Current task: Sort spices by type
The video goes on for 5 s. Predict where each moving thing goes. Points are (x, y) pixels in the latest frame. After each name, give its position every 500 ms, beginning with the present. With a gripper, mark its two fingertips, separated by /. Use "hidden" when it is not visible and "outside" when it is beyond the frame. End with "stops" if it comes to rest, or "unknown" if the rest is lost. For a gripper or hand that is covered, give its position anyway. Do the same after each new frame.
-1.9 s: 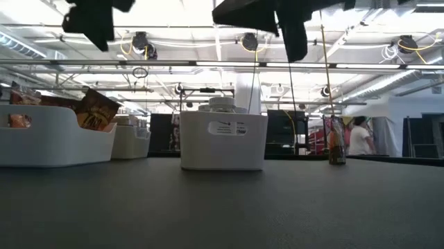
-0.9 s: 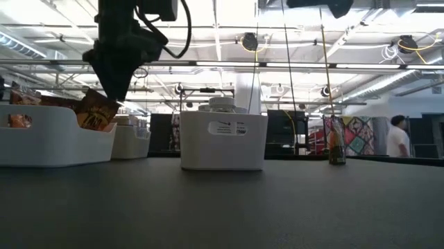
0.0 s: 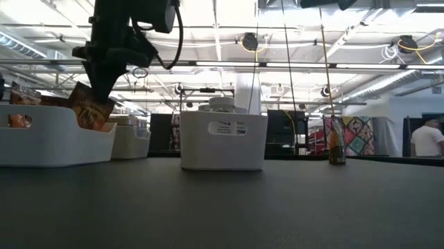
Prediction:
brown spice pouch with orange label: (87, 118) (78, 114) (70, 110) (66, 112) (66, 119) (73, 122) (73, 126) stops
left gripper: (100, 103)/(103, 102) (92, 96)/(94, 95) (83, 90)/(86, 88) (78, 91)/(81, 90) (75, 98)/(78, 96) (80, 100)/(83, 98) (78, 102)/(81, 101) (84, 87)/(94, 89) (142, 55)/(153, 52) (204, 37)/(213, 28) (214, 70)/(223, 64)
right gripper: (302, 7)/(300, 2) (296, 12)/(294, 8) (290, 17)/(288, 13) (287, 18)/(285, 14) (286, 16)/(284, 12) (284, 14)/(283, 10) (284, 14)/(283, 11) (285, 17)/(284, 13) (294, 31)/(292, 28) (308, 53)/(305, 50) (320, 63)/(317, 60)

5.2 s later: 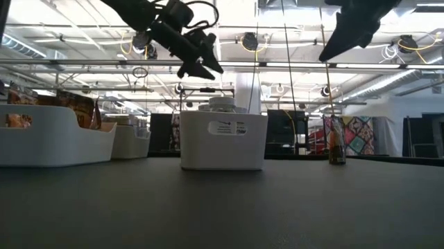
brown spice pouch: hidden hidden hidden hidden hidden hidden hidden hidden (205, 60) (162, 31) (90, 36)
left gripper: (214, 79)/(223, 73) (224, 89)/(231, 83) (220, 97)/(229, 91) (217, 105)/(226, 99) (215, 113)/(225, 108) (218, 124)/(227, 120) (219, 121)/(223, 119) (217, 99)/(220, 98) (204, 49)/(207, 47) (161, 15)/(164, 14) (90, 13)/(94, 13)
right gripper: (321, 62)/(319, 58) (320, 46)/(318, 42) (318, 51)/(316, 47) (316, 57)/(314, 53) (314, 62)/(313, 59) (314, 66)/(313, 63) (314, 66)/(313, 63) (314, 66)/(313, 63) (313, 67)/(312, 63) (304, 67)/(303, 62) (289, 65)/(287, 60)

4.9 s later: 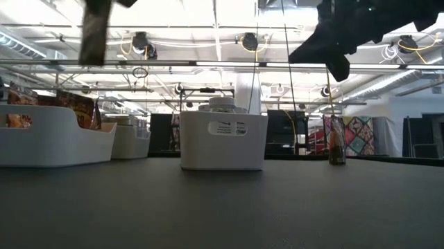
brown spice pouch: (95, 30) (71, 61) (43, 59) (46, 77) (42, 116) (39, 125) (37, 126) stops
left gripper: (96, 7)/(100, 7) (65, 37)/(68, 37) (44, 37)/(47, 37) (43, 46)/(46, 46) (40, 83)/(42, 83) (35, 92)/(41, 92) (31, 96)/(41, 96) (29, 97)/(46, 98) (56, 41)/(80, 46) (165, 21)/(177, 18) (262, 57)/(268, 50)
right gripper: (289, 62)/(288, 57) (288, 76)/(286, 71) (287, 81)/(285, 76) (287, 81)/(285, 76) (287, 81)/(285, 76) (287, 81)/(285, 76) (287, 81)/(285, 76) (287, 81)/(285, 76) (287, 81)/(285, 76) (296, 90)/(294, 85) (326, 97)/(323, 92)

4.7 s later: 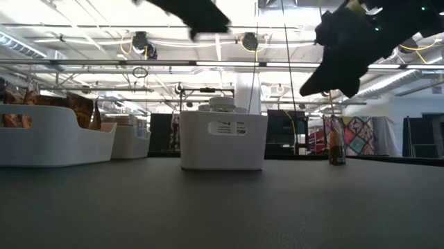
brown spice pouch with white label: (337, 140) (337, 140) (337, 140) (337, 140) (337, 140) (330, 114) (323, 88) (300, 60) (229, 38) (181, 49) (150, 75)
left gripper: (227, 31)/(230, 23) (286, 75)/(293, 68) (316, 99)/(323, 94) (326, 111)/(333, 106) (337, 123)/(343, 118) (329, 97)/(334, 92) (322, 70)/(325, 67) (300, 42)/(303, 40) (237, 20)/(239, 19) (192, 30)/(194, 28) (160, 55)/(162, 53)
right gripper: (302, 96)/(300, 91) (342, 97)/(339, 93) (362, 97)/(359, 93) (368, 95)/(365, 92) (374, 94)/(371, 91) (374, 94)/(372, 91) (375, 95)/(372, 91) (375, 95)/(373, 91) (375, 95)/(373, 91) (367, 86)/(365, 83) (351, 74)/(349, 71)

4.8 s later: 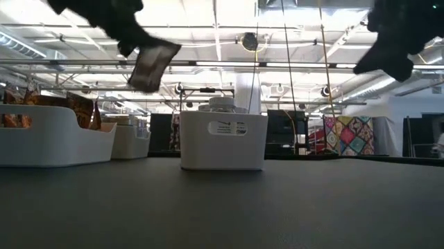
brown spice pouch with white label: (153, 66) (145, 89) (138, 111) (131, 129) stops
left gripper: (164, 46)/(166, 44) (154, 68)/(156, 66) (144, 90)/(146, 88) (133, 109)/(138, 105) (126, 95)/(141, 89) (122, 76)/(142, 72) (136, 80)/(146, 79) (157, 73)/(159, 70) (155, 72)/(158, 69) (138, 91)/(147, 89) (126, 111)/(135, 110)
right gripper: (355, 73)/(353, 70) (345, 76)/(342, 72) (334, 79)/(331, 74) (325, 81)/(323, 76) stops

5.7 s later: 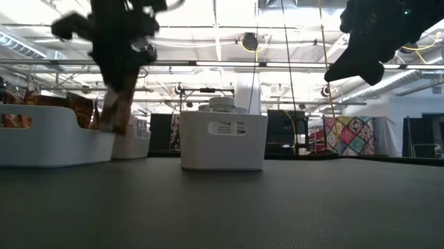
brown spice pouch with white label: (118, 99) (83, 84) (67, 113) (69, 119) (71, 122) stops
left gripper: (117, 92)/(121, 90) (84, 68)/(88, 67) (67, 94)/(71, 93) (65, 101)/(70, 99) (67, 102)/(82, 103) (91, 57)/(110, 63) (112, 30)/(125, 35) (121, 34)/(128, 32) (131, 37)/(131, 29) (132, 49)/(130, 38) (129, 66)/(126, 55)
right gripper: (327, 82)/(324, 77) (327, 82)/(324, 77) (327, 82)/(324, 77) (327, 82)/(324, 77) (327, 82)/(324, 77) (325, 80)/(323, 75) (318, 73)/(316, 68) (307, 65)/(306, 60) (297, 57)/(295, 52) (304, 71)/(303, 66) (323, 100)/(321, 95)

